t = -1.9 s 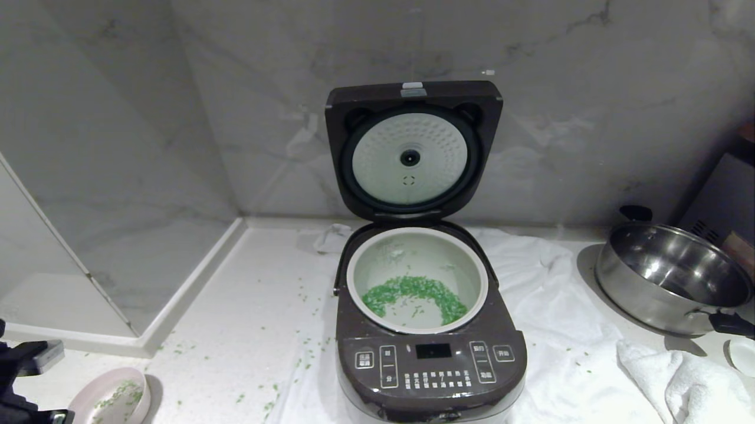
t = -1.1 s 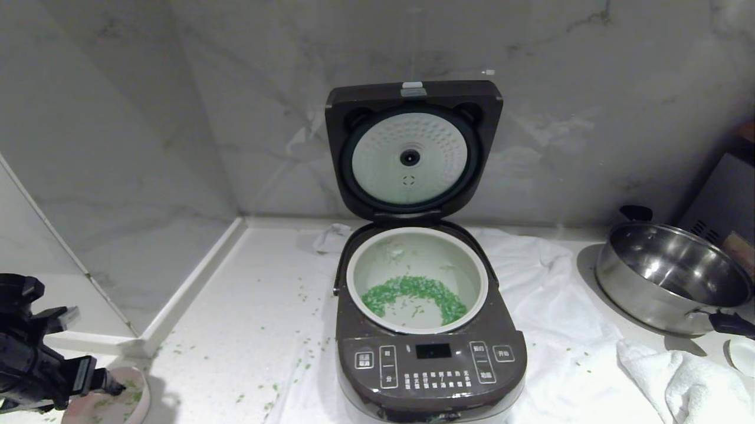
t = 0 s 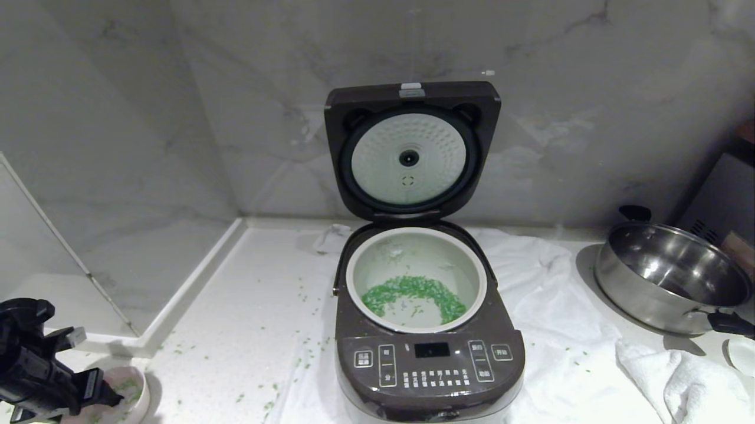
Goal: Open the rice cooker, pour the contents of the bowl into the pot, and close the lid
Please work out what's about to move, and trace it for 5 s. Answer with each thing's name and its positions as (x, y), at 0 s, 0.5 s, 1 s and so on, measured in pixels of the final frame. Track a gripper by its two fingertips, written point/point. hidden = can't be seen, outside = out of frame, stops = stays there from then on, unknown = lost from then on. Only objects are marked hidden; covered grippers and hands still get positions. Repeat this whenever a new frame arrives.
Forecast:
pink bowl: (107, 403) (108, 404) (115, 409) (122, 415) (138, 421) (172, 422) (205, 398) (234, 359) (263, 313) (289, 277) (322, 261)
green grains in water: (117, 403) (117, 404) (126, 409) (132, 412) hidden (186, 420) (216, 402) (244, 362) (273, 317) (297, 281) (329, 267)
robot's left gripper: outside/(110, 409) (82, 419)/(85, 418) outside outside outside outside (176, 413)/(179, 413) (207, 366)/(210, 365) (234, 315)/(237, 314) (258, 282)/(260, 281) (294, 259)/(297, 259)

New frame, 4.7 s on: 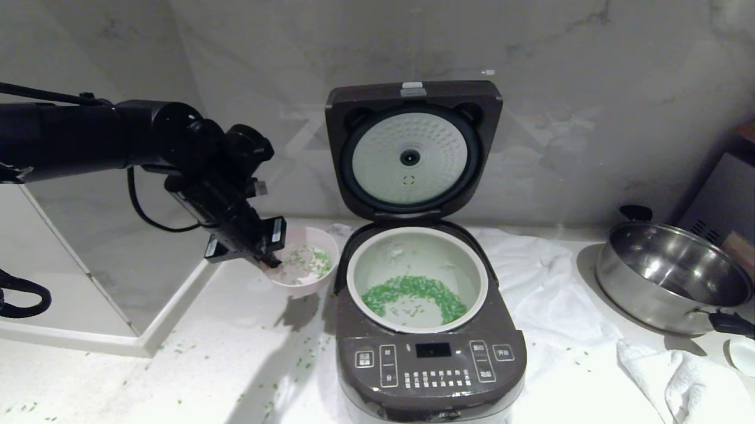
pink bowl: (300, 261) (342, 260) (383, 257) (412, 242) (437, 228) (431, 214) (425, 201) (420, 191) (416, 188) (406, 212) (412, 202)
green grains in water: (307, 265) (348, 268) (388, 269) (416, 258) (439, 248) (430, 250) (422, 253) (416, 259) (414, 271) (412, 289) (413, 296)
robot's left gripper: (272, 267)/(274, 267) (312, 254)/(315, 254) (357, 261)/(359, 261) (387, 253)/(389, 252) (410, 233)/(413, 232) (415, 226)/(417, 225) (397, 186)/(399, 186) (397, 187)/(398, 186) (393, 187)/(395, 186) (379, 204)/(381, 204) (384, 181)/(386, 181)

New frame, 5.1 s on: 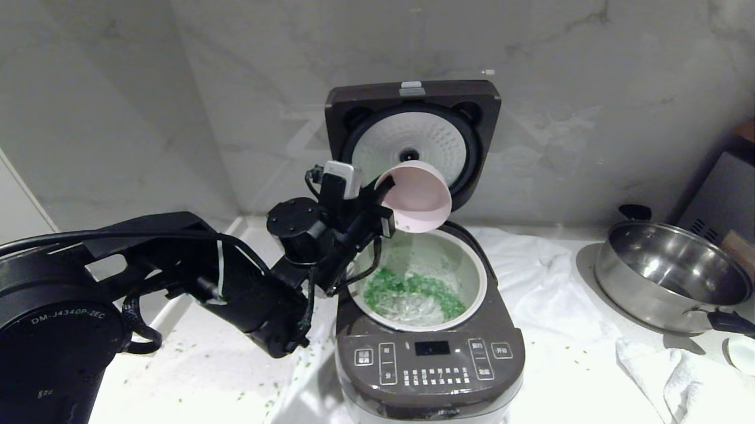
pink bowl: (414, 197) (411, 194) (390, 193) (364, 200) (318, 230) (258, 275) (232, 326) (228, 340) (231, 346) (234, 352) (234, 352)
robot's left gripper: (382, 177)/(384, 177) (381, 173)/(383, 174) (372, 172)/(375, 172) (339, 194)/(341, 194) (298, 218)/(300, 218) (230, 281)/(232, 281) (203, 331)/(206, 331) (204, 338)/(206, 338) (196, 348)/(212, 345) (181, 330)/(223, 322) (194, 290)/(245, 281)

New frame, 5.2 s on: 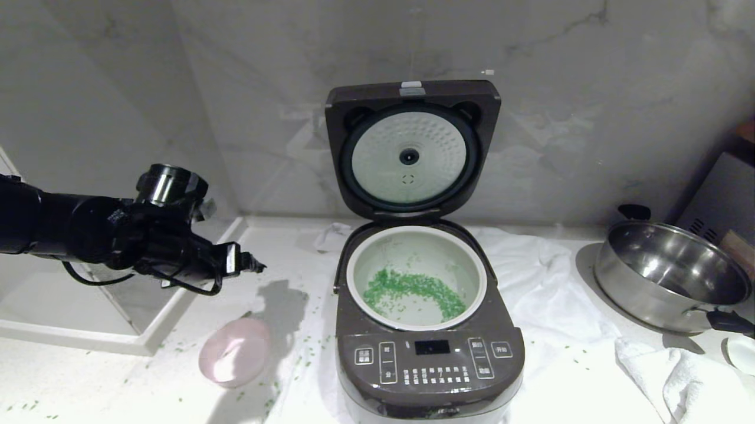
robot's left gripper: (205, 278)/(257, 268) (233, 231)/(265, 219) (259, 142)/(261, 141) (274, 81)/(275, 79) (322, 89)/(324, 88) (329, 104)/(331, 103) (312, 117)/(314, 115) (293, 119)/(295, 117) (270, 147)/(272, 146) (258, 148)/(260, 146) (262, 156)/(263, 155)
robot's right gripper: outside outside outside outside outside outside outside outside outside (616, 35)/(616, 36) (550, 93)/(550, 94)

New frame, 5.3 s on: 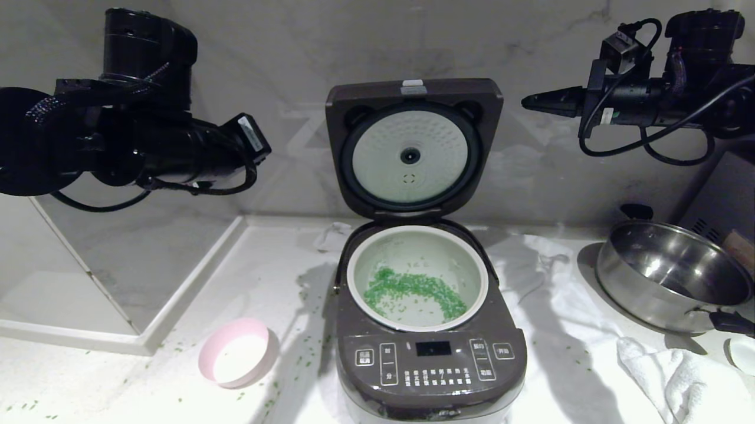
brown rice cooker lid: (412, 151) (412, 151) (413, 157) (416, 164) (421, 214) (425, 262) (426, 269) stops
robot's left gripper: (258, 156)/(260, 155) (257, 150)/(259, 149) (247, 149)/(248, 148) (240, 137)/(242, 136) (276, 134)/(278, 132) (318, 232)/(320, 231) (353, 279)/(356, 278) (363, 312)/(365, 312) (368, 326)/(370, 326) (360, 259)/(362, 259) (307, 234)/(309, 234)
robot's right gripper: (529, 101)/(529, 102) (510, 97)/(510, 98) (473, 113)/(473, 114) (464, 139)/(465, 139) (461, 214)/(462, 215) (461, 247)/(462, 247) (469, 264)/(470, 264) (475, 279)/(475, 279) (478, 280)/(478, 280) (491, 241)/(491, 241) (517, 228)/(517, 228)

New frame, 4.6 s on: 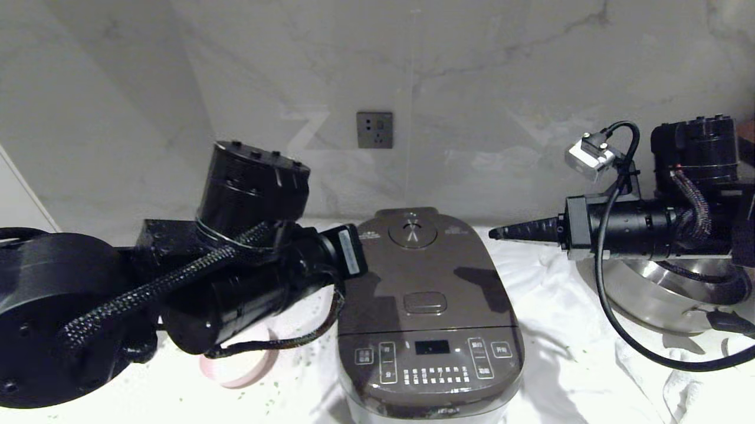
robot's left gripper: (353, 248)/(355, 247) (286, 235)/(288, 234) (80, 250)/(83, 250) outside outside outside outside outside stops
robot's right gripper: (495, 234)/(496, 235) (522, 225)/(523, 225) (530, 223)/(530, 223) (523, 233)/(523, 233) (514, 245)/(514, 245) (512, 267)/(513, 267) (489, 305)/(490, 305) (471, 324)/(472, 324) (465, 333)/(466, 332) (485, 341)/(486, 341) (491, 354)/(492, 354)

